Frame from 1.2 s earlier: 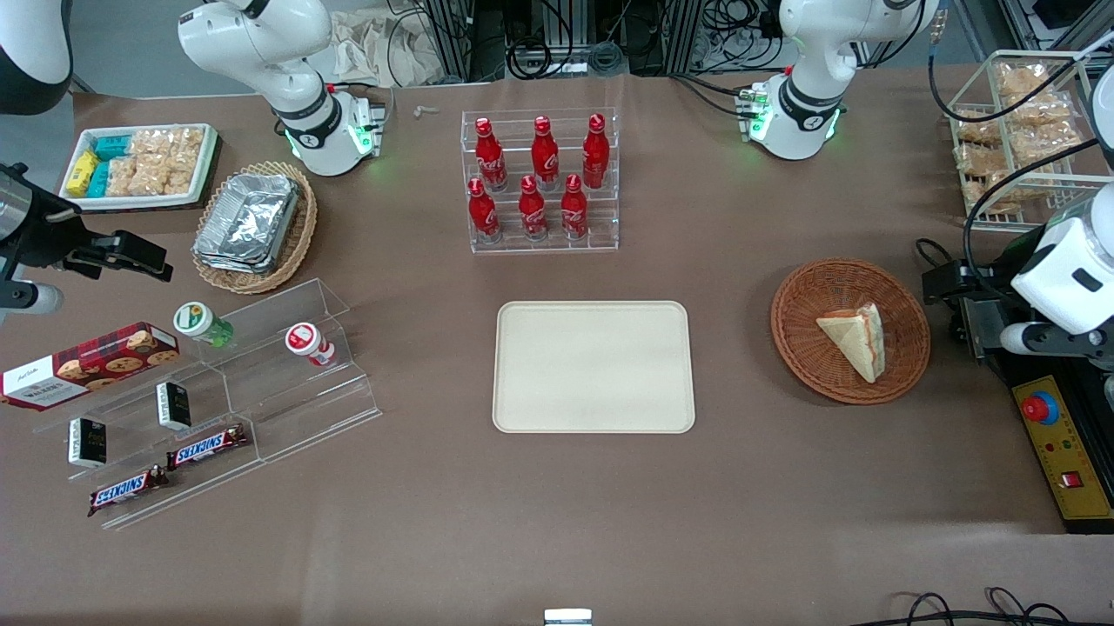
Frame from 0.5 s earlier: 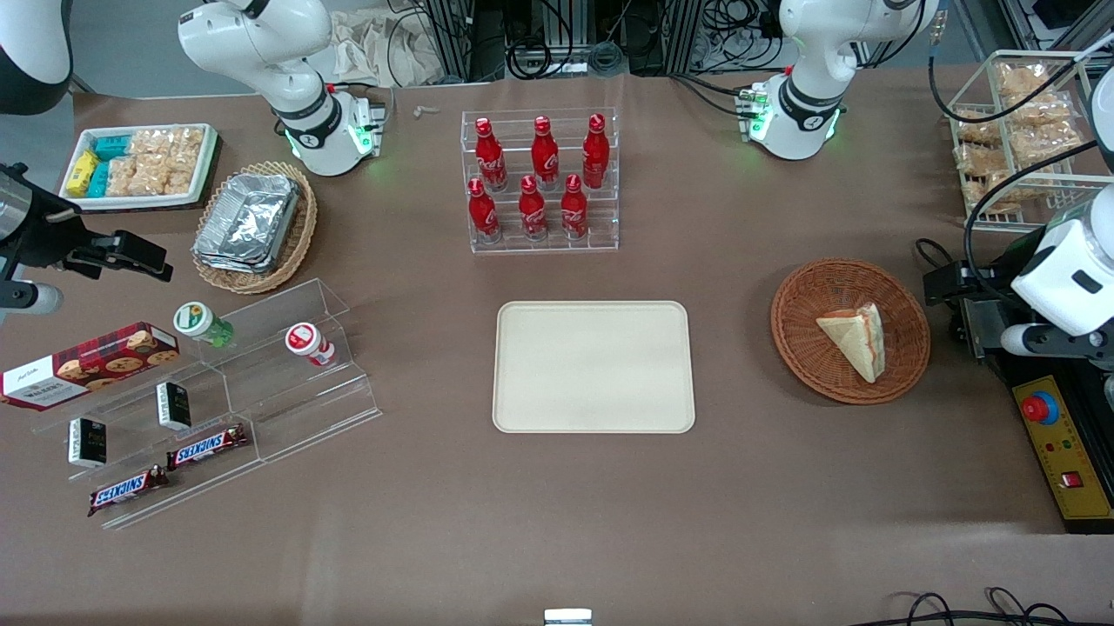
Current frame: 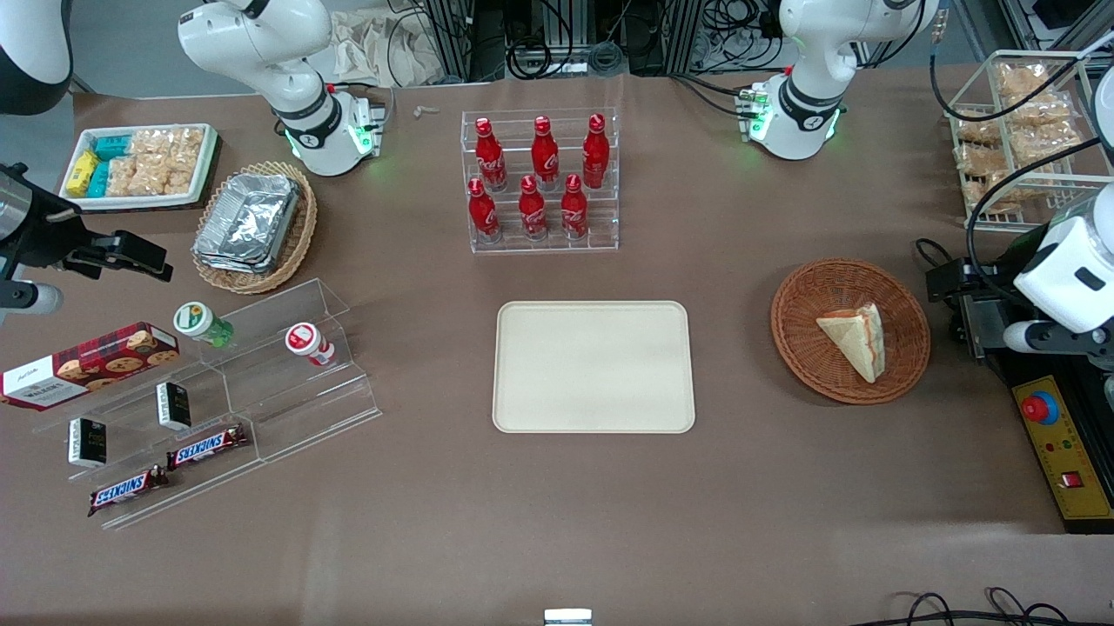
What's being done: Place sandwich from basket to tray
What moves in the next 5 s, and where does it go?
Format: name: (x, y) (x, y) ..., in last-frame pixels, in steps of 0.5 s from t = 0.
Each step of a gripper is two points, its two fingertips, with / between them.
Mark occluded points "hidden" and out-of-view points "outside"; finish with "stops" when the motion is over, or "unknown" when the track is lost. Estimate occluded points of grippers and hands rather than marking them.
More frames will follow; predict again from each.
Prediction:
triangular sandwich: (855, 339) (855, 339) (855, 339) (855, 339) (855, 339) (856, 339) (865, 335) (875, 331) (915, 319) (900, 314) (835, 310)
gripper: (932, 296)/(1006, 297) (923, 290)/(995, 287) (883, 276)/(944, 266) (854, 289)/(905, 274) (841, 312)/(887, 298) (839, 329)/(880, 313) (843, 330)/(861, 321) (861, 321)/(871, 316) (909, 304)/(920, 299) (904, 295)/(915, 291) (823, 284)/(834, 282)

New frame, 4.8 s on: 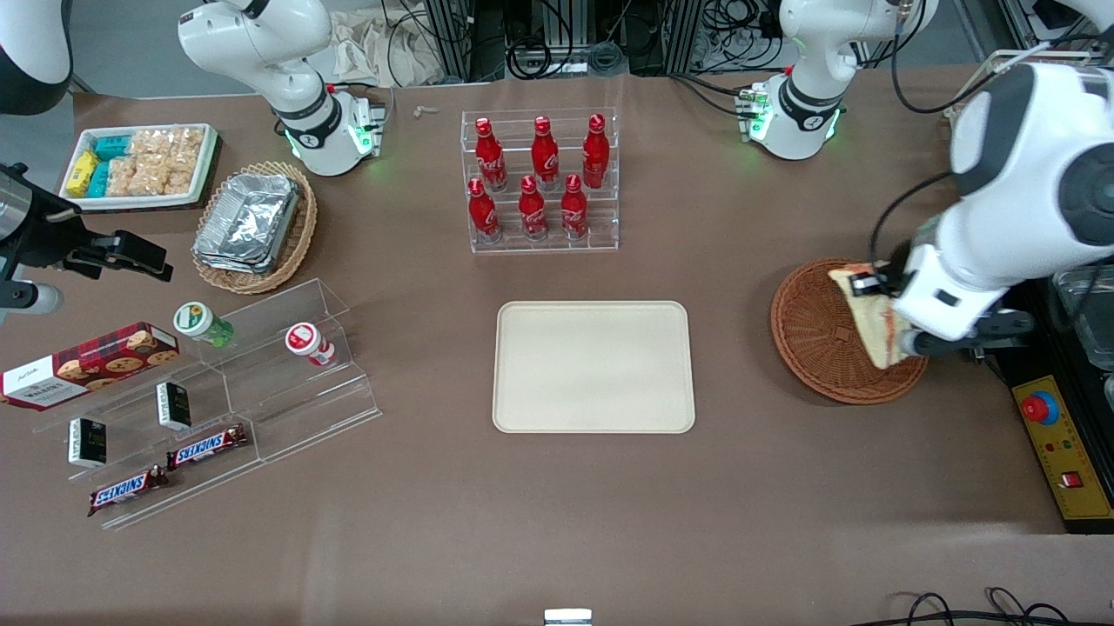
triangular sandwich: (875, 313) (783, 315) (693, 329) hidden hidden hidden hidden hidden (656, 360) stops
gripper: (865, 291)/(877, 288) (778, 281)/(789, 281) (687, 306)/(697, 305) (656, 331)/(665, 331) (656, 341)/(665, 341) (650, 343)/(667, 342) (647, 350)/(694, 341) (748, 357)/(804, 344) (853, 337)/(917, 331) (906, 304)/(976, 304) (914, 299)/(986, 300)

